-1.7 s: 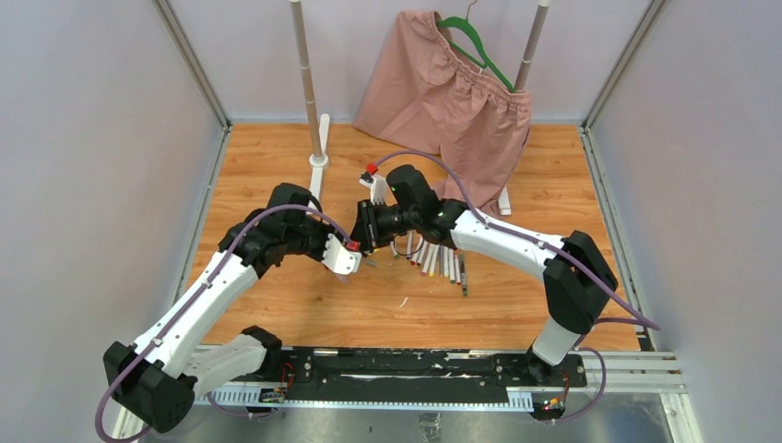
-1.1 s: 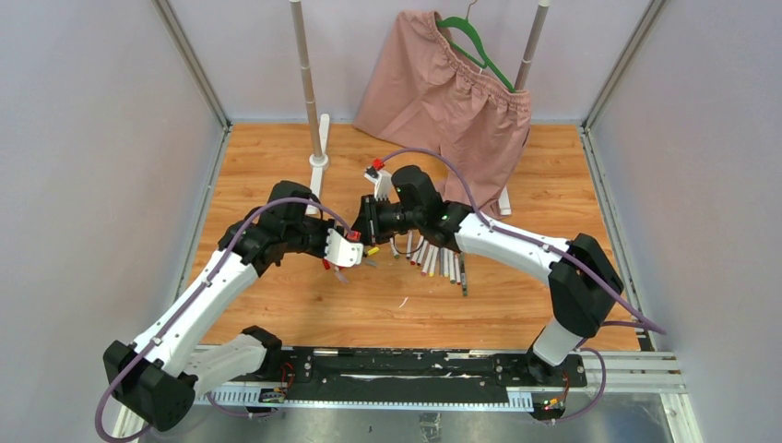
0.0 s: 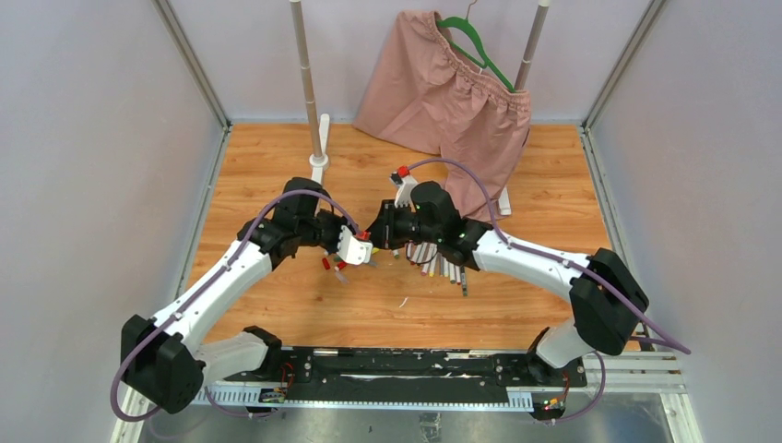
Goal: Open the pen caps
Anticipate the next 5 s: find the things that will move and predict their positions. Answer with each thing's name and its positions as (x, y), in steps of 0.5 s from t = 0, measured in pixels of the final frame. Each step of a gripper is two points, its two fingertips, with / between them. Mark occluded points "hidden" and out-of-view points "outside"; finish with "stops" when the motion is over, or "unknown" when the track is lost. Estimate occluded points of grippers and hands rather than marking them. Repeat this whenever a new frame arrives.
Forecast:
white pen with grey-blue tip: (371, 240) (375, 241) (383, 255) (385, 264) (367, 243) (357, 235) (354, 234) (354, 233) (361, 234) (367, 234) (368, 233)
grey-blue pen cap: hidden hidden (373, 261) (370, 259) (352, 237) hidden hidden hidden hidden hidden hidden
robot's left gripper: (348, 222)/(348, 225) (352, 218)/(351, 222) (326, 202)/(326, 205) (292, 190)/(293, 200) (324, 204)/(324, 244) (338, 218)/(335, 247) (334, 221)/(331, 235) (332, 226)/(332, 228) (336, 223)/(336, 226) (347, 217)/(346, 221) (350, 213)/(350, 216)
robot's right gripper: (360, 241)/(362, 240) (364, 239)/(365, 239) (382, 255)/(384, 255) (396, 279)/(398, 278) (365, 248)/(367, 248) (346, 239)/(348, 239) (344, 241)/(345, 241) (340, 240)/(342, 240) (346, 241)/(348, 241) (356, 238)/(358, 238) (360, 235)/(362, 235)

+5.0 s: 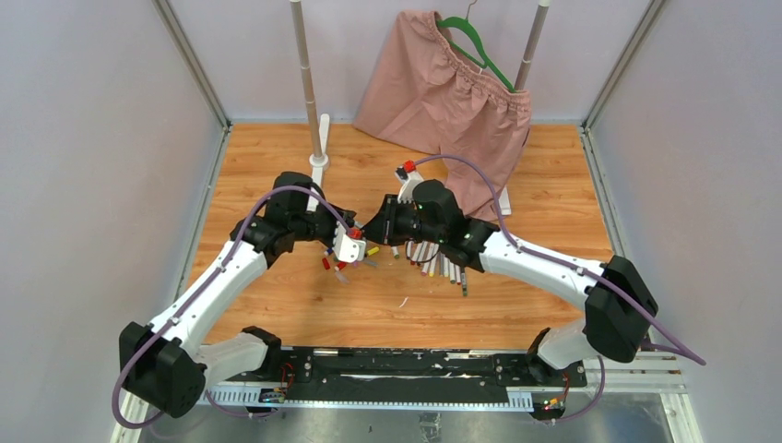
white pen with grey-blue tip: (368, 233) (371, 234) (389, 261) (402, 258) (410, 248) stops
grey-blue pen cap: hidden (359, 224) hidden hidden hidden hidden hidden hidden hidden hidden (319, 239)
robot's left gripper: (351, 213)/(350, 216) (355, 213)/(354, 217) (278, 189)/(278, 193) (303, 204)/(303, 208) (311, 224)/(312, 227) (310, 231)/(311, 234) (309, 237)/(310, 240) (313, 243)/(314, 246) (319, 231)/(321, 234) (320, 233)/(324, 243) (313, 225)/(319, 236)
robot's right gripper: (360, 235)/(362, 235) (366, 237)/(367, 237) (388, 270)/(390, 269) (392, 278)/(394, 277) (410, 240)/(412, 240) (399, 234)/(401, 233) (397, 244)/(404, 243) (405, 241)/(409, 241) (412, 237)/(419, 237) (408, 240)/(416, 240) (390, 235)/(400, 235)

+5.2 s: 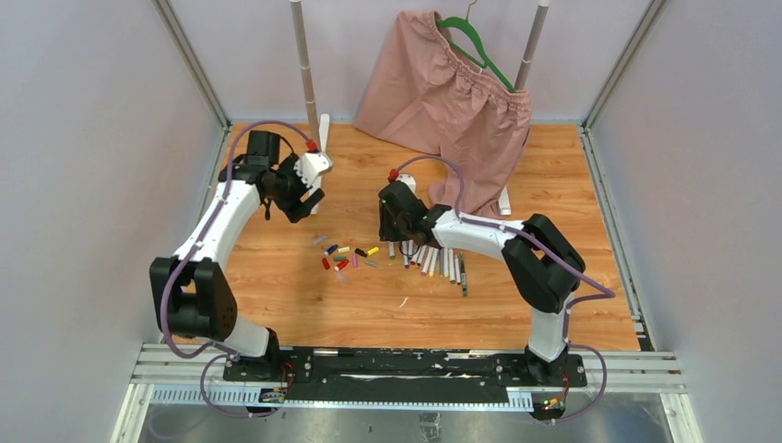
white pen with green tip: (391, 237) (391, 237) (391, 237) (390, 229) (374, 239) (375, 240) (377, 240) (383, 242) (379, 243) (362, 250) (361, 252)
green pen cap: hidden hidden hidden (384, 213) (372, 225) (371, 225) hidden hidden hidden (349, 235) hidden
robot's left gripper: (295, 191)/(310, 214) (289, 189)/(310, 217) (294, 189)/(314, 217) (297, 199)/(313, 231) (317, 224)/(312, 263) (304, 217)/(310, 253) (300, 216)/(310, 250) (304, 212)/(315, 246) (311, 214)/(313, 253) (346, 221)/(332, 253) (339, 235)/(338, 237)
robot's right gripper: (382, 232)/(392, 232) (387, 238)/(397, 237) (393, 236)/(393, 236) (391, 227)/(391, 227) (380, 244)/(380, 244) (374, 230)/(384, 227) (375, 241)/(381, 238) (387, 243)/(387, 243) (381, 230)/(381, 230) (358, 249)/(358, 249) (353, 253)/(353, 253)

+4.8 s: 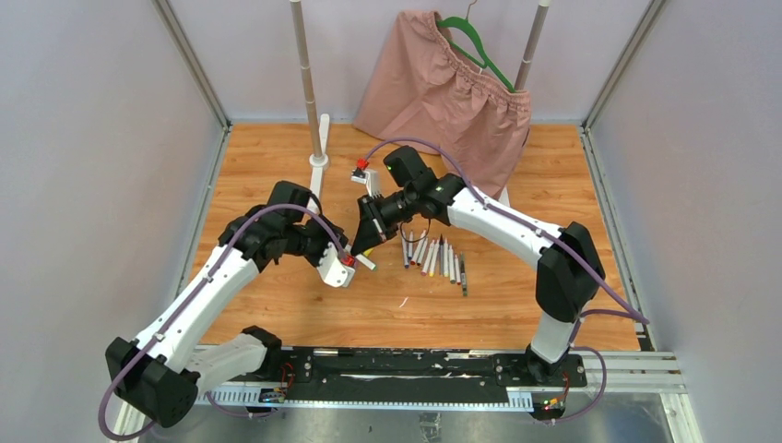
white pen with green tip: (359, 255) (363, 247) (362, 242) (359, 243) (361, 242) (370, 241) (392, 255) (402, 244) stops
robot's left gripper: (343, 232)/(337, 244) (337, 233)/(336, 237) (335, 230)/(333, 236) (339, 227)/(336, 242) (337, 233)/(337, 235) (345, 228)/(344, 231) (312, 206)/(311, 210) (324, 211)/(326, 214) (319, 228)/(321, 231) (320, 231)/(321, 233) (330, 226)/(332, 229)
robot's right gripper: (353, 252)/(353, 252) (350, 255)/(354, 253) (347, 248)/(349, 247) (349, 251)/(352, 251) (346, 249)/(348, 249) (356, 247)/(359, 246) (391, 267)/(394, 266) (409, 241)/(413, 241) (393, 237)/(397, 236) (391, 245)/(398, 243) (399, 244)/(406, 243)

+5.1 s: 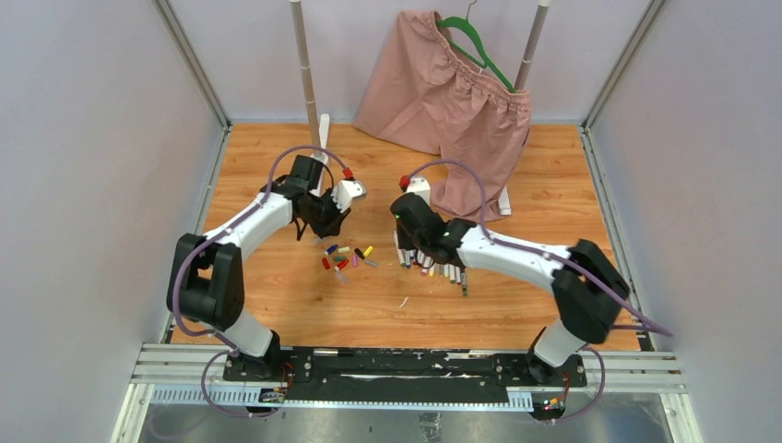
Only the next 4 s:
robot's left gripper: (337, 230)/(339, 232) (342, 231)/(347, 238) (338, 216)/(346, 225) (283, 182)/(313, 198) (280, 203)/(312, 212) (278, 196)/(311, 204) (283, 226)/(314, 233) (280, 207)/(312, 214) (280, 207)/(312, 214)
robot's right gripper: (400, 234)/(407, 233) (439, 241)/(455, 241) (470, 235)/(489, 239) (522, 225)/(548, 234) (535, 231)/(569, 243) (536, 222)/(570, 233) (529, 226)/(563, 234) (521, 223)/(556, 227) (520, 223)/(555, 227)

